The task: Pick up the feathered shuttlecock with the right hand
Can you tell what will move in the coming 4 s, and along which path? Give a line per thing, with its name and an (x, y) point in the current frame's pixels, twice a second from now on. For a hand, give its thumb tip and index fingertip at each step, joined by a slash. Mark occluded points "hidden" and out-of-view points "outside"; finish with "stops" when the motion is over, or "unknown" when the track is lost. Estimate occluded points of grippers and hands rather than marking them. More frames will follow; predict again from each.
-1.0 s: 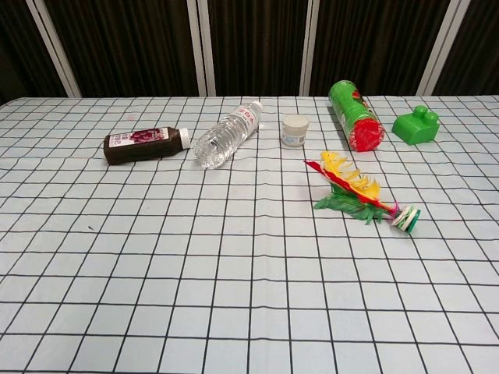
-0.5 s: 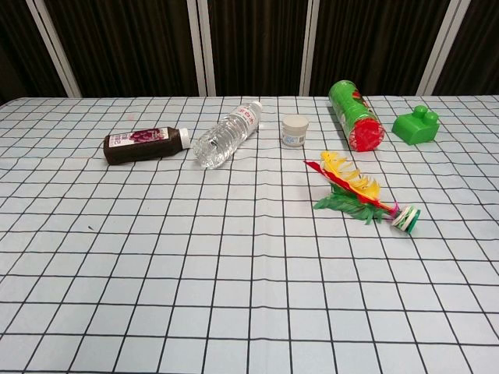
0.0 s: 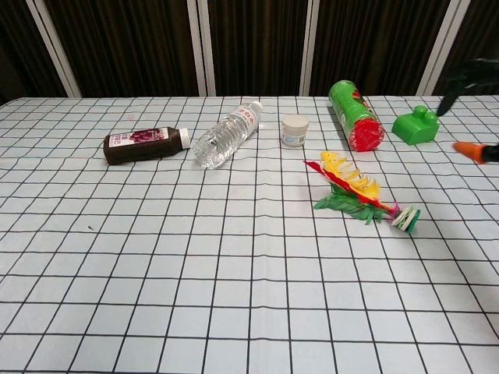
multicolored feathered shuttlecock: (361, 195) (361, 195) (361, 195) (361, 195) (358, 195) (361, 183) (384, 156) (444, 159) (437, 164)
five-fingered robot hand: (455, 146)/(439, 114) (342, 163)/(336, 141) (326, 178)/(323, 158) (338, 185)/(338, 172) (334, 189)/(334, 180) (349, 169)/(348, 158) (390, 140)/(386, 118) (454, 140)/(450, 115) (451, 146)/(445, 119)

